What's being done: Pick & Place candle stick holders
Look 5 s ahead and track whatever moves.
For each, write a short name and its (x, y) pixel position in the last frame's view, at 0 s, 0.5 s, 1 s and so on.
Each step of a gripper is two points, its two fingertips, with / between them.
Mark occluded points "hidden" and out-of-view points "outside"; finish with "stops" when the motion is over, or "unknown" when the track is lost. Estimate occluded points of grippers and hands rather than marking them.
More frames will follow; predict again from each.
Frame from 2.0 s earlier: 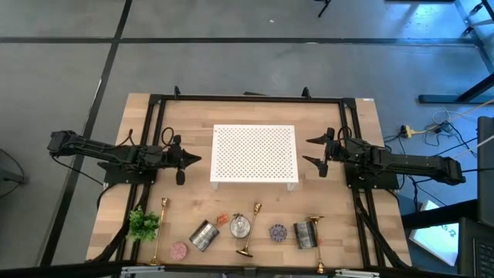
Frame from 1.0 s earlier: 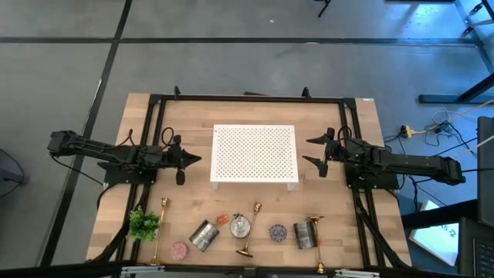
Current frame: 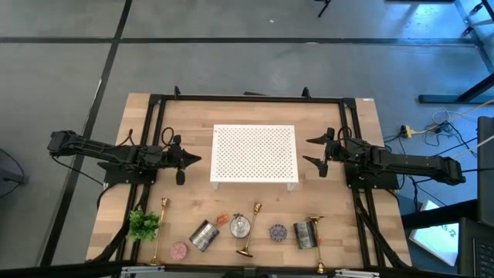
robot's left gripper: (202, 159)/(202, 159) (202, 159)/(202, 159) (202, 159)/(202, 159) (202, 159)/(202, 159) (202, 159)/(202, 159) (202, 159)/(202, 159) (202, 159)/(202, 159) (201, 157)/(201, 157) (202, 154)/(202, 154) (172, 163)/(172, 163) (214, 196)/(214, 196)
robot's right gripper: (302, 156)/(306, 141) (302, 156)/(306, 141) (302, 156)/(306, 141) (302, 156)/(306, 141) (304, 149)/(309, 133) (316, 152)/(315, 134) (354, 163)/(352, 140) (355, 168)/(344, 146) (326, 180)/(311, 160) (322, 184)/(307, 164) (316, 183)/(302, 163)

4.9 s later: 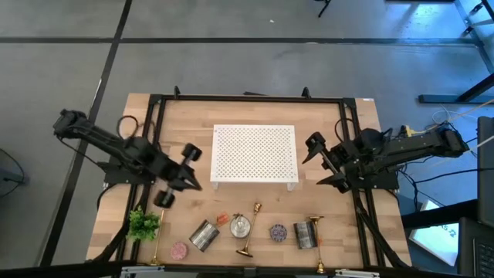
robot's left gripper: (204, 191)/(204, 191) (230, 200)/(230, 200) (231, 207)/(230, 211) (233, 221)/(228, 233) (234, 213)/(227, 227) (237, 210)/(231, 225) (240, 230)/(238, 249) (244, 223)/(236, 239) (239, 229)/(235, 247) (247, 221)/(245, 244) (246, 217)/(236, 239)
robot's right gripper: (317, 183)/(303, 162) (308, 178)/(296, 158) (298, 169)/(291, 150) (295, 168)/(289, 149) (293, 169)/(288, 150) (293, 163)/(289, 145) (291, 165)/(288, 151) (289, 171)/(287, 157) stops

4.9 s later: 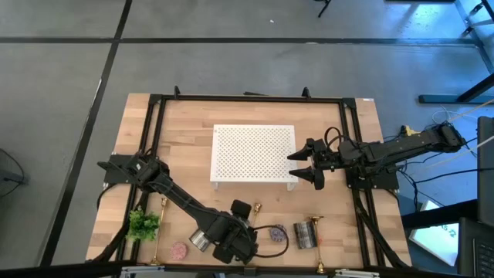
clear glass candle holder: hidden hidden hidden hidden hidden hidden hidden (245, 228) hidden (246, 125) (248, 129)
gold candlestick holder: (250, 232) (250, 232) (250, 232) (250, 232) (250, 232) (250, 232) (256, 234) (264, 238) stops
robot's left gripper: (244, 218)/(235, 240) (249, 218)/(237, 239) (249, 219)/(238, 239) (243, 217)/(232, 236) (244, 218)/(234, 238) (241, 221)/(233, 238) (245, 220)/(236, 238) (246, 218)/(239, 238) (253, 170)/(252, 191) (243, 126)/(246, 144) (245, 128)/(247, 145)

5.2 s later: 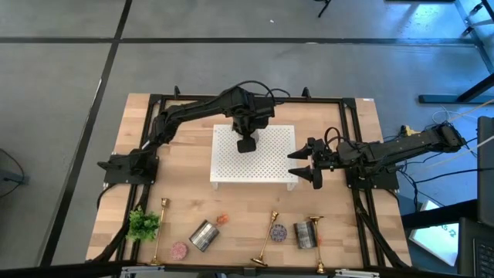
robot's left gripper: (246, 128)/(248, 145) (247, 127)/(249, 145) (247, 126)/(250, 144) (249, 128)/(251, 147) (248, 128)/(250, 148) (249, 126)/(251, 146) (251, 123)/(254, 144) (261, 115)/(262, 138) (243, 121)/(245, 144) (234, 128)/(236, 150) (235, 133)/(233, 155)
robot's right gripper: (288, 171)/(287, 157) (288, 171)/(288, 157) (288, 171)/(288, 157) (288, 171)/(288, 157) (288, 171)/(288, 157) (288, 171)/(288, 157) (288, 171)/(288, 157) (288, 172)/(288, 158) (289, 175)/(289, 162) (290, 176)/(288, 161) (284, 163)/(285, 146)

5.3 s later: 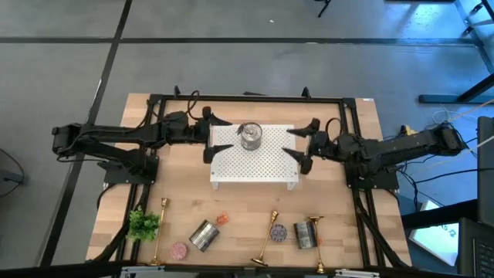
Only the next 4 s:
robot's left gripper: (232, 125)/(234, 145) (227, 129)/(227, 136) (230, 135)/(230, 135) (235, 135)/(235, 135) (237, 134)/(237, 134) (241, 135)/(241, 135) (242, 139)/(242, 139) stops
robot's right gripper: (282, 147)/(287, 130) (275, 146)/(277, 131) (270, 142)/(272, 132) (271, 137)/(272, 134) (266, 139)/(266, 138) (265, 141)/(265, 139) (261, 141)/(262, 140) (262, 138)/(262, 137) (265, 137)/(266, 136)

